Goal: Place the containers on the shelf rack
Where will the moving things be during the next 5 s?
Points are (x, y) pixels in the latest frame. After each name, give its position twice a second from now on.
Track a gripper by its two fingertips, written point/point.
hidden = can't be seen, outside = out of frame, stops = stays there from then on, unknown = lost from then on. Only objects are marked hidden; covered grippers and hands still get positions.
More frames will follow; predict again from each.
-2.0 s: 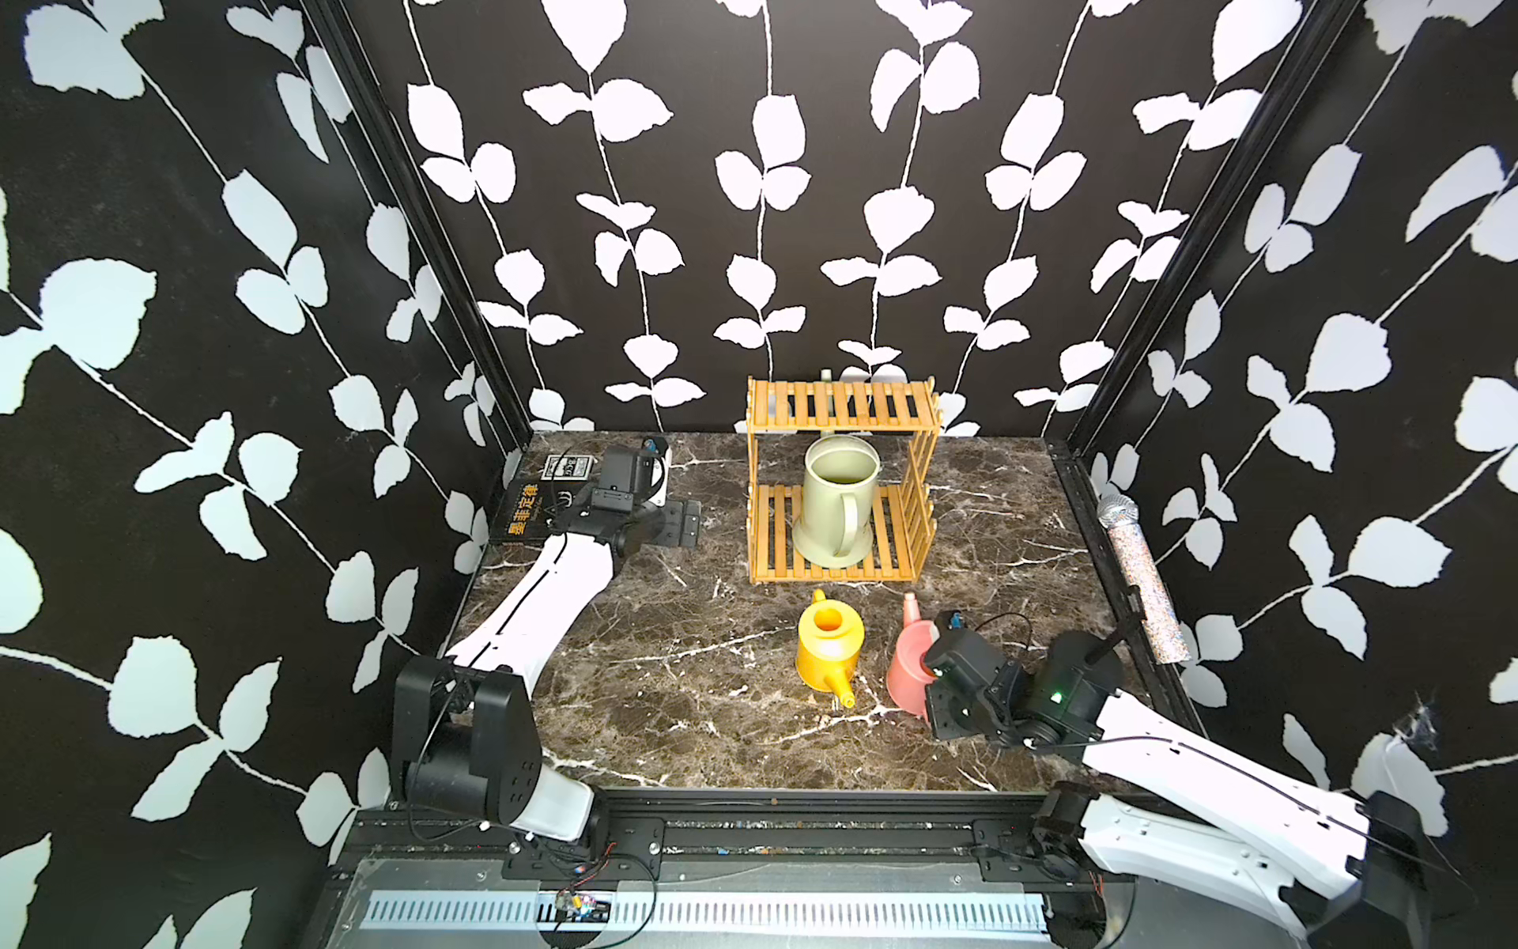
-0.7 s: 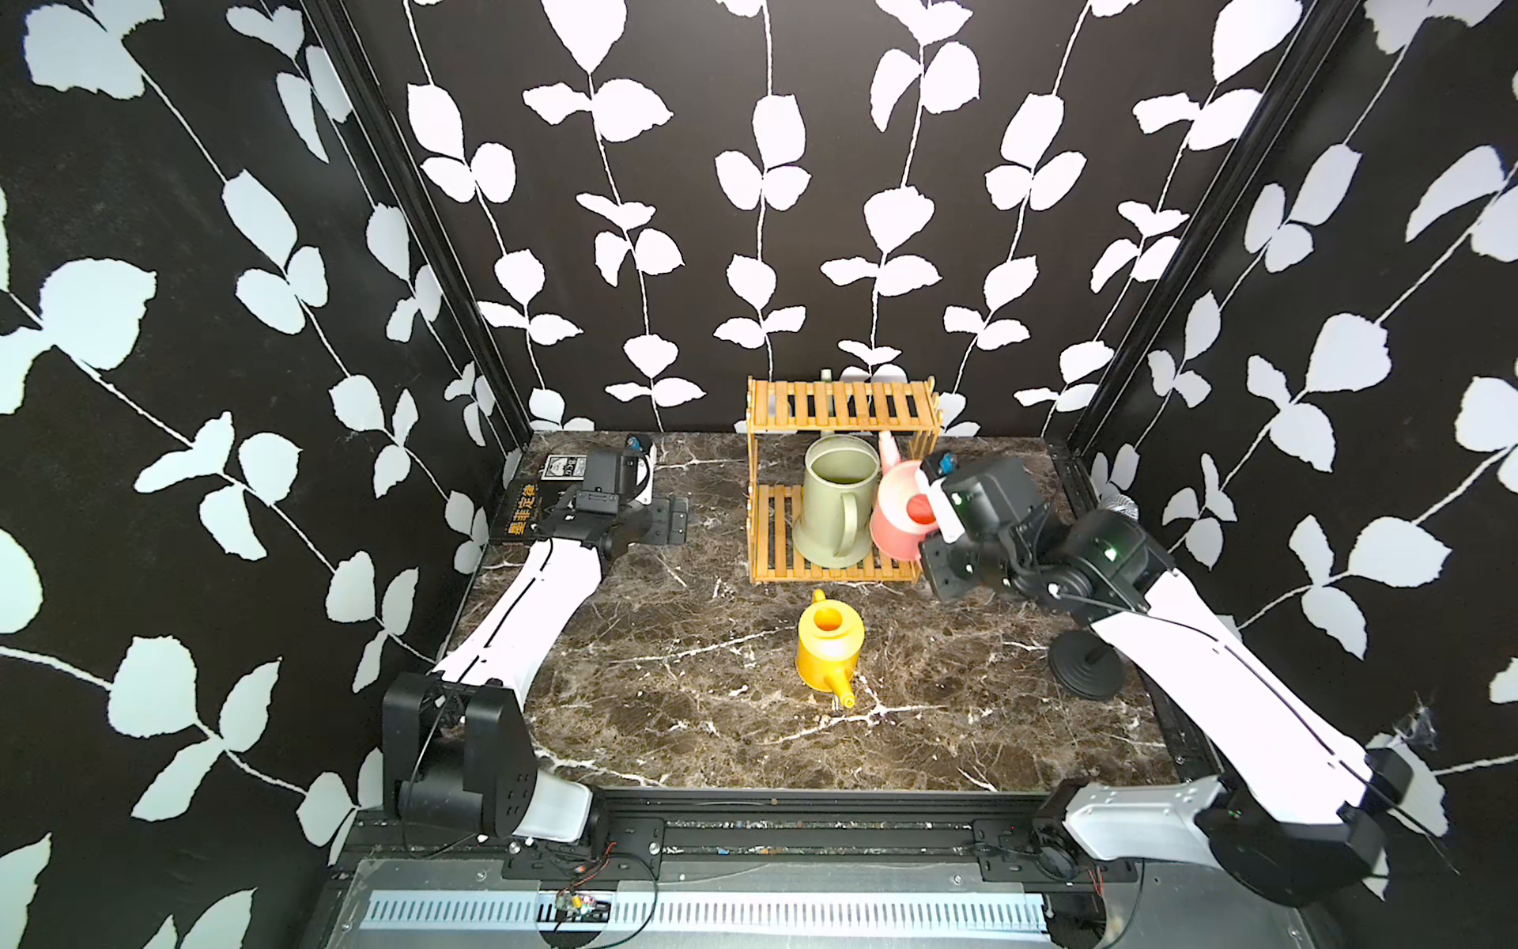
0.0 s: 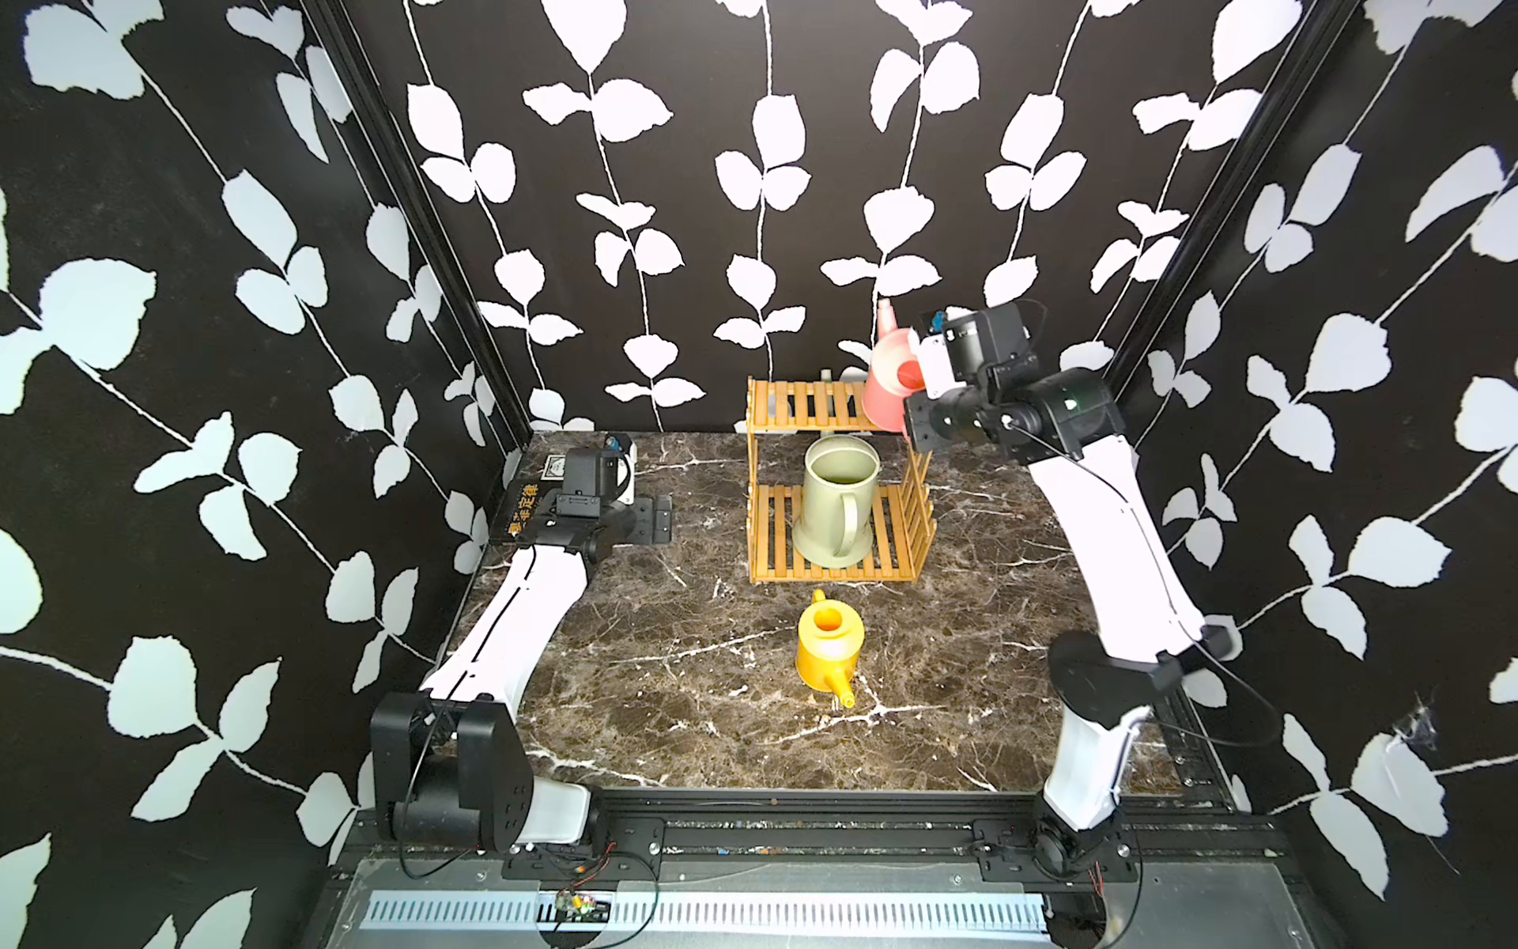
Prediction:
robot's right gripper: (907, 417)/(917, 415) (899, 407)/(908, 405) (893, 402)/(902, 401) (892, 399)/(902, 398) (888, 393)/(900, 392) (888, 396)/(899, 395) (889, 392)/(898, 391) (883, 389)/(906, 388) (892, 413)/(937, 410) (877, 522)/(940, 513) (833, 644)/(890, 624)

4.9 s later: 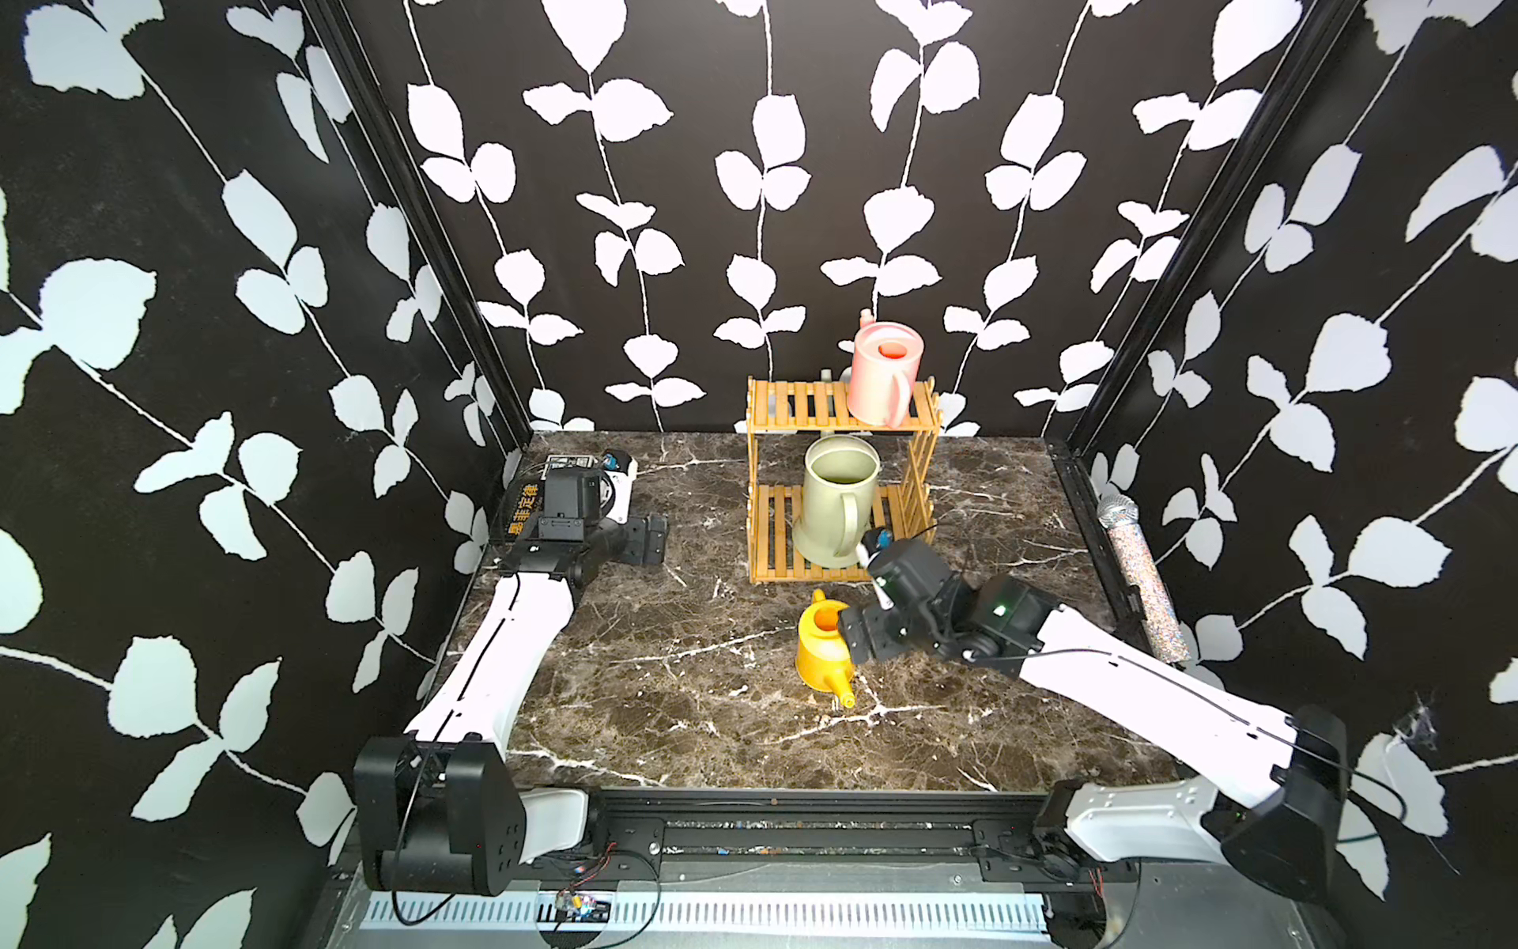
yellow watering can: (828, 648) (828, 648) (829, 647) (834, 645) (840, 645) (842, 643) (844, 643) (845, 643) (847, 643) (845, 639) (837, 607)
robot's left gripper: (610, 520)/(666, 528) (613, 521)/(668, 529) (617, 509)/(672, 524) (656, 476)/(701, 514) (743, 521)/(758, 579) (783, 565)/(786, 623) (787, 600)/(794, 651) (805, 613)/(811, 647) (813, 632)/(815, 642) (812, 629)/(814, 637) (800, 597)/(802, 605)
robot's right gripper: (840, 628)/(897, 610) (824, 685)/(880, 664) (841, 696)/(899, 679) (875, 684)/(935, 674) (891, 672)/(951, 667) (897, 655)/(956, 653) (896, 649)/(955, 648) (911, 646)/(971, 647) (944, 638)/(1006, 640) (987, 625)/(1056, 626) (1004, 620)/(1075, 616)

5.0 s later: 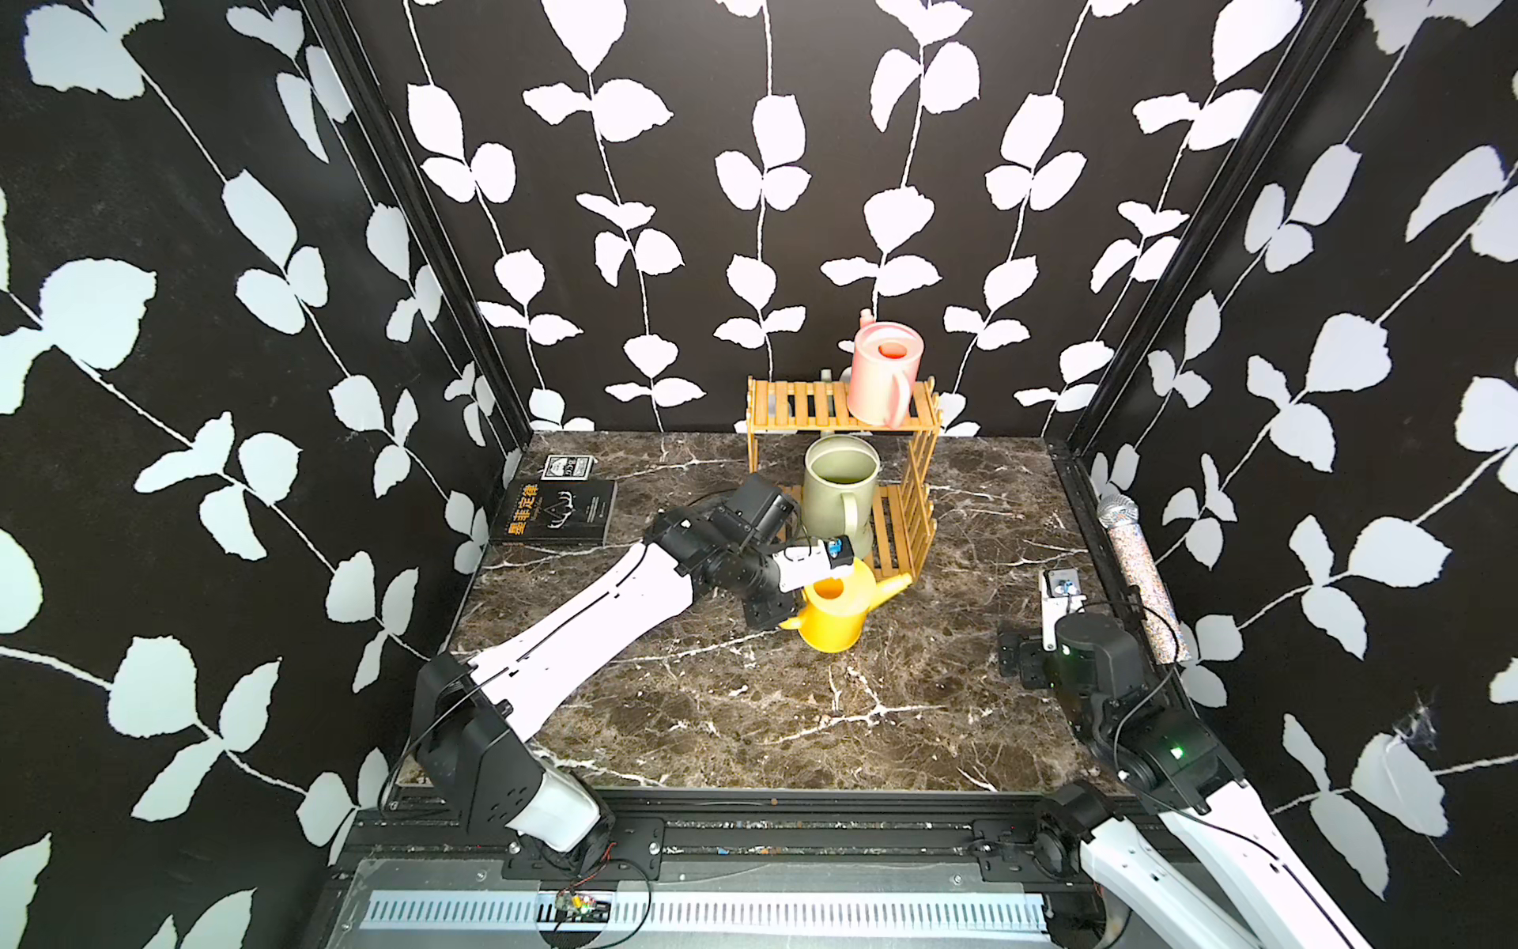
yellow watering can: (837, 607) (792, 507) (747, 407) (761, 365) (786, 359) (799, 360) stops
robot's left gripper: (800, 597)/(802, 605) (781, 534)/(785, 542) (722, 446)/(730, 451) (752, 394)/(761, 395) (784, 406)/(792, 407) (789, 403)/(803, 403) (785, 402)/(810, 404) (779, 403)/(818, 405) (782, 393)/(818, 395) (791, 395)/(813, 397) (795, 395)/(805, 395)
robot's right gripper: (1003, 620)/(1075, 616) (984, 625)/(1050, 615) (982, 628)/(1048, 608) stops

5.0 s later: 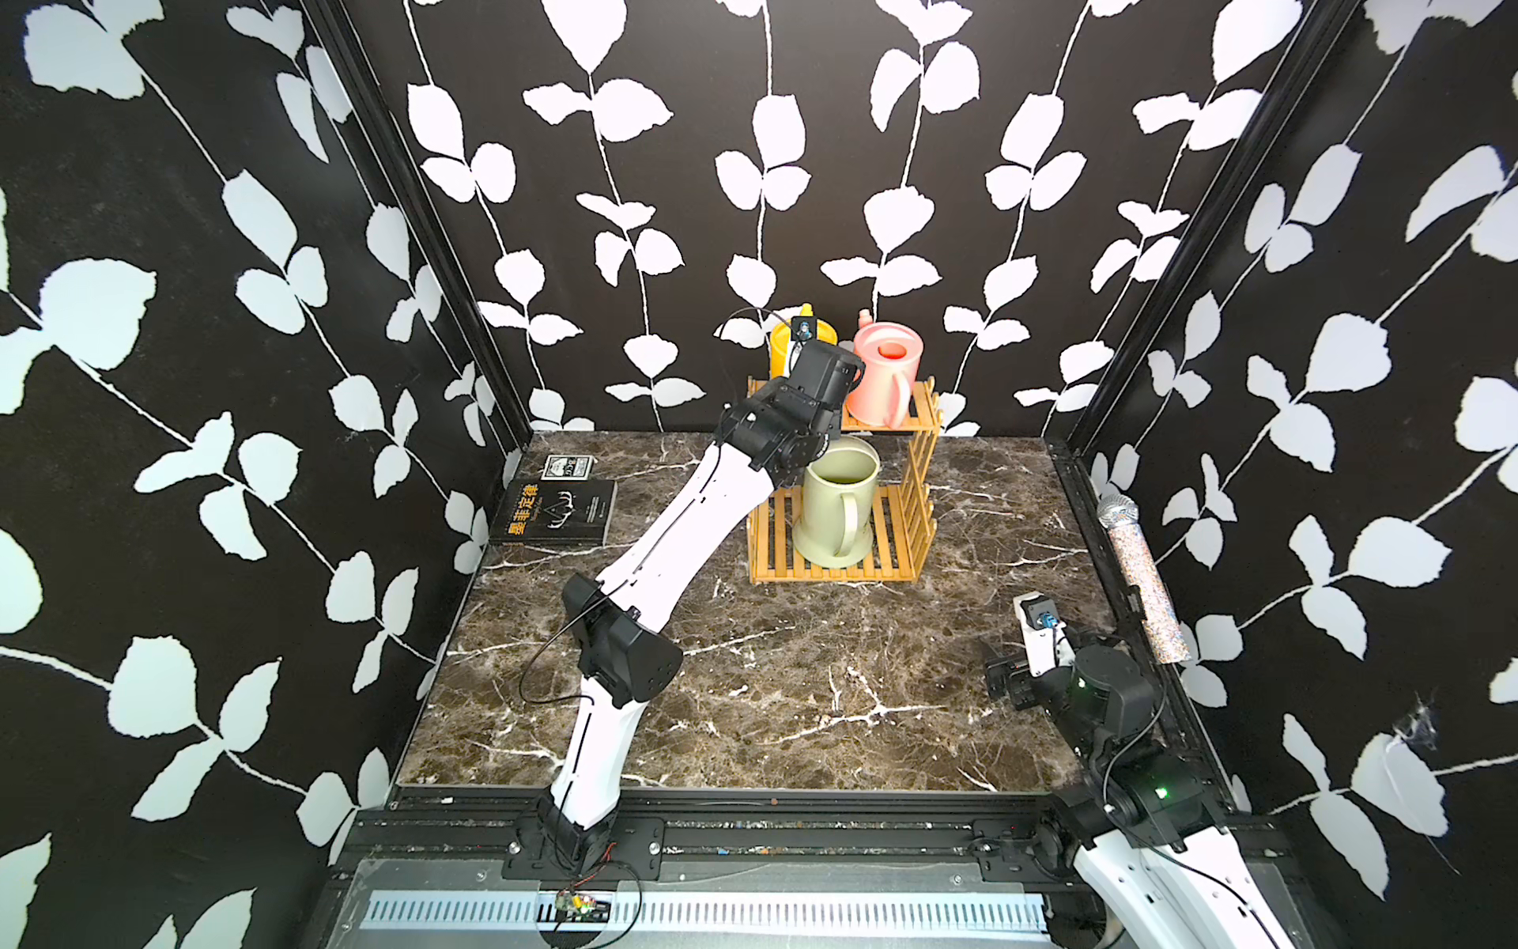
robot's left gripper: (795, 395)/(805, 395) (795, 398)/(808, 398) (791, 399)/(815, 399) (762, 399)/(825, 403) (667, 407)/(736, 416) (597, 486)/(658, 495) (609, 547)/(663, 558) (600, 559)/(655, 567) (590, 562)/(645, 565) stops
robot's right gripper: (980, 637)/(1044, 619) (980, 638)/(1043, 619) (979, 638)/(1042, 619) (979, 638)/(1042, 619) (980, 628)/(1043, 611) (970, 597)/(1031, 586) (974, 588)/(1035, 582) (982, 580)/(1042, 578) (980, 572)/(1038, 572) stops

